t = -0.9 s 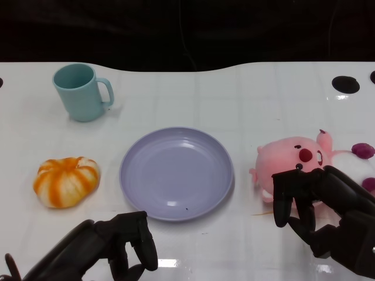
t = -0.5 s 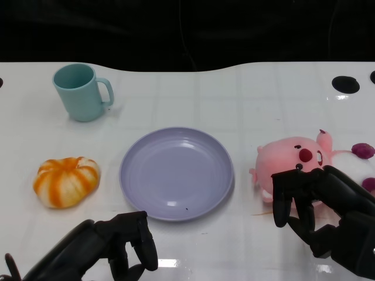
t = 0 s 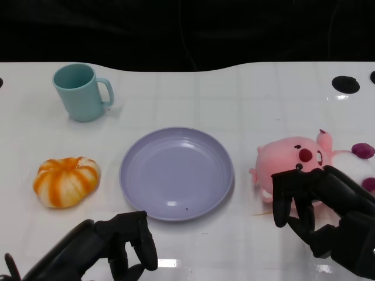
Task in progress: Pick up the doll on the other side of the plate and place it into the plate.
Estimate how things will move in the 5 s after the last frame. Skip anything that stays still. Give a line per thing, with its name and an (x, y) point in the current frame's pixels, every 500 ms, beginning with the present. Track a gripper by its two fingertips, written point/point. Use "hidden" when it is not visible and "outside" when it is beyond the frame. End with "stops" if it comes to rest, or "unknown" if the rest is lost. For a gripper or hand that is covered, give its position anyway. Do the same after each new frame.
pink plush doll: (318, 170) (318, 170) (318, 170) (318, 170) (318, 170) (318, 170) (318, 170) (316, 172) (311, 174) (309, 176) (306, 170)
left gripper: (142, 266)/(152, 269) (141, 266)/(152, 269) (140, 265)/(151, 268) (139, 264)/(150, 268) (142, 266)/(153, 269) (145, 268)/(155, 271) (147, 269)/(159, 272) (150, 269)/(162, 274) (152, 270)/(165, 274) (151, 273)/(163, 277) (148, 276)/(160, 280)
right gripper: (289, 219)/(280, 226) (285, 213)/(274, 191) (281, 208)/(269, 156) (277, 203)/(263, 121) (294, 200)/(276, 116) (299, 195)/(280, 119) (295, 188)/(276, 127) (289, 185)/(270, 135) (278, 187)/(261, 143) (275, 191)/(260, 151) (272, 188)/(260, 146)

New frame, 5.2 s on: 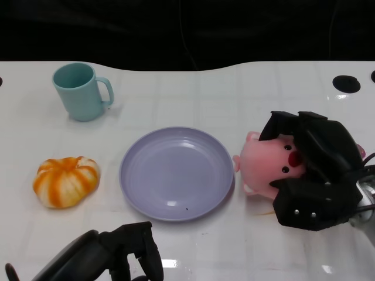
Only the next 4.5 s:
pink plush doll: (304, 166) (272, 131) (231, 140) (204, 149) (186, 157) (183, 159) stops
left gripper: (146, 277)/(158, 280) (155, 280)/(168, 280) (164, 280)/(178, 280) (168, 280)/(182, 280) (168, 280)/(182, 280) (166, 279)/(180, 280) (163, 277)/(176, 280) (160, 275)/(173, 279) (156, 273)/(169, 277) (152, 271)/(164, 276)
right gripper: (270, 184)/(259, 140) (243, 152)/(227, 108) (204, 160)/(184, 120) (179, 168)/(155, 121) (161, 174)/(134, 114) (181, 181)/(155, 121) (211, 188)/(185, 133) (241, 195)/(216, 144) (266, 209)/(248, 185) (291, 223)/(281, 226)

